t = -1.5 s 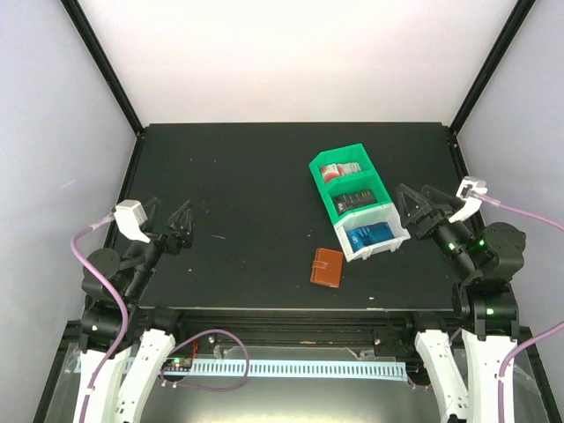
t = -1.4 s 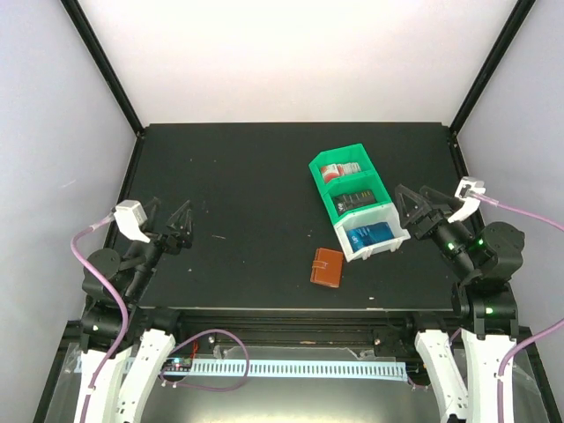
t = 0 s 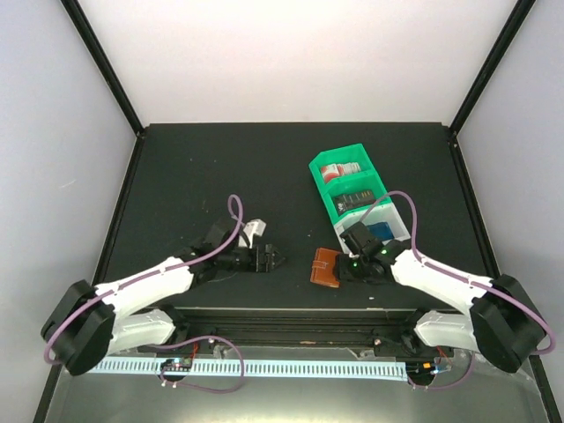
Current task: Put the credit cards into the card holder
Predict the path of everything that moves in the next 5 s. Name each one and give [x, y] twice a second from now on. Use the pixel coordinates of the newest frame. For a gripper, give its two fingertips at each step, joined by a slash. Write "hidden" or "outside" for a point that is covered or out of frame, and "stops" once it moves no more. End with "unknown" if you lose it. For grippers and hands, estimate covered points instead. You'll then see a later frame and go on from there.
brown leather card holder: [327, 267] [326, 268] [325, 270] [323, 271] [317, 272] [311, 266] [302, 212] [305, 179] [304, 170] [312, 158] [301, 143]
left gripper: [286, 259]/[281, 253] [297, 264]/[293, 257] [308, 270]/[304, 261] [317, 274]/[314, 264] [314, 275]/[310, 266] [307, 271]/[304, 266] [294, 223]/[291, 218] [295, 181]/[293, 178] [293, 175]/[287, 169] [288, 188]/[260, 156] [295, 191]/[276, 177]
right gripper: [335, 271]/[337, 258] [333, 273]/[334, 259] [331, 275]/[332, 261] [327, 277]/[330, 262] [319, 279]/[325, 265] [316, 271]/[322, 259] [312, 198]/[321, 193] [299, 167]/[308, 166] [308, 171]/[315, 169] [314, 163]/[321, 161] [306, 153]/[313, 152]

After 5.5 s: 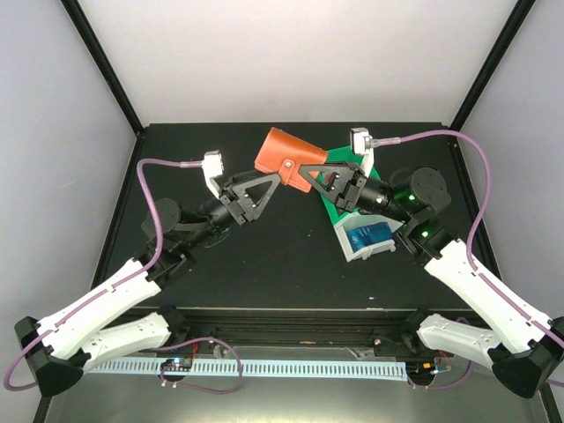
brown leather card holder: [291, 159] [290, 173] [288, 205] [301, 228] [301, 230] [291, 216] [286, 215] [285, 207] [280, 211] [277, 214] [275, 224]
left gripper: [279, 177]/[275, 174] [273, 177]/[271, 174] [275, 209]/[273, 205] [290, 228]/[286, 223] [290, 229]/[287, 225] [287, 218]/[284, 215] [286, 219]/[283, 216] [265, 219]/[263, 217] [266, 218]/[263, 214] [265, 223]/[262, 220] [260, 234]/[257, 231]
right gripper: [299, 169]/[306, 167] [298, 181]/[305, 178] [307, 199]/[318, 175] [308, 234]/[316, 215] [305, 235]/[313, 225] [293, 218]/[299, 214] [287, 218]/[293, 213] [287, 209]/[293, 206] [282, 213]/[288, 209] [279, 215]/[285, 211] [277, 224]/[282, 220]

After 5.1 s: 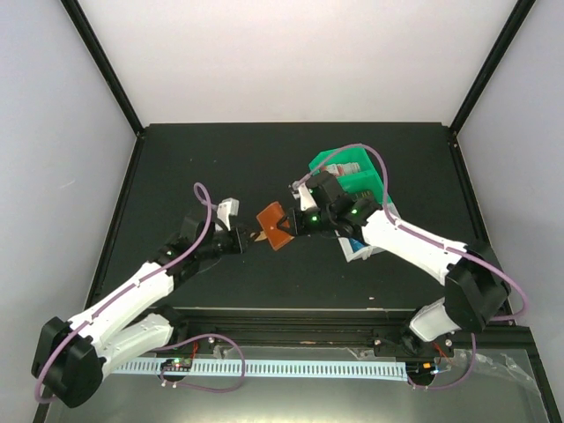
brown leather card holder: [275, 226] [270, 259] [269, 261] [268, 260] [267, 258] [269, 260] [268, 262] [267, 262] [269, 263] stops
left gripper: [259, 235]/[256, 233] [253, 259]/[251, 257] stops
right gripper: [277, 226]/[282, 221] [266, 255]/[269, 248] [261, 262]/[259, 249] [263, 264]/[257, 249] [268, 265]/[260, 252] [270, 266]/[263, 251] [273, 266]/[266, 252] [274, 263]/[268, 249] [261, 266]/[255, 252] [265, 270]/[259, 254] [266, 268]/[260, 253]

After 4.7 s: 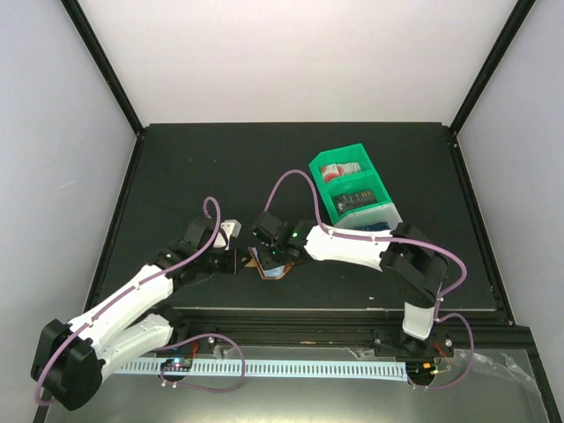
left gripper: [250, 262]/[248, 259] [250, 260]/[248, 258] [249, 260]/[247, 257] [245, 262]/[243, 252] [250, 259]/[246, 246] [259, 258]/[254, 249] [262, 260]/[257, 253] stops
right gripper: [265, 269]/[259, 254] [266, 267]/[260, 252] [263, 268]/[257, 253] [265, 269]/[259, 254] [266, 269]/[261, 254] [266, 269]/[262, 255] [267, 268]/[263, 254] [272, 266]/[267, 253] [282, 263]/[274, 251] [274, 266]/[266, 250] [270, 272]/[263, 257]

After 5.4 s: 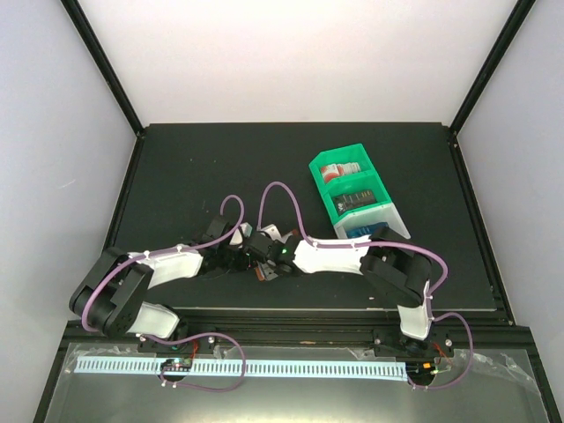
left gripper: [260, 262]/[256, 256] [260, 262]/[256, 256] [262, 262]/[258, 256] [269, 251]/[265, 244] [281, 248]/[277, 242] [290, 253]/[285, 247] [296, 252]/[292, 246] [295, 258]/[297, 251] [294, 259]/[300, 252] stops
right gripper: [269, 278]/[262, 266] [276, 274]/[268, 263] [283, 271]/[275, 261] [291, 266]/[286, 254] [294, 264]/[292, 250] [295, 266]/[293, 250] [299, 260]/[298, 245] [318, 260]/[316, 245] [337, 246]/[336, 231] [350, 240]/[349, 224] [353, 239]/[350, 223]

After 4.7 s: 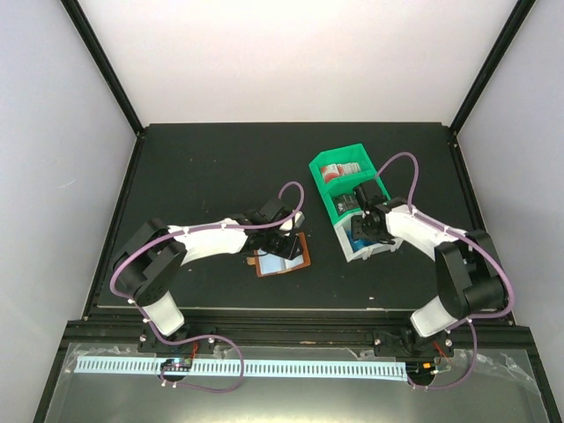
stack of blue cards: [370, 236] [370, 236] [365, 237] [363, 237] [359, 238] stops
right gripper: [354, 239]/[352, 222] [352, 239]/[349, 223] [351, 234]/[350, 221] [347, 234]/[349, 223] [341, 236]/[345, 226] [337, 238]/[339, 226] [333, 240]/[333, 227] [329, 242]/[328, 228] stops

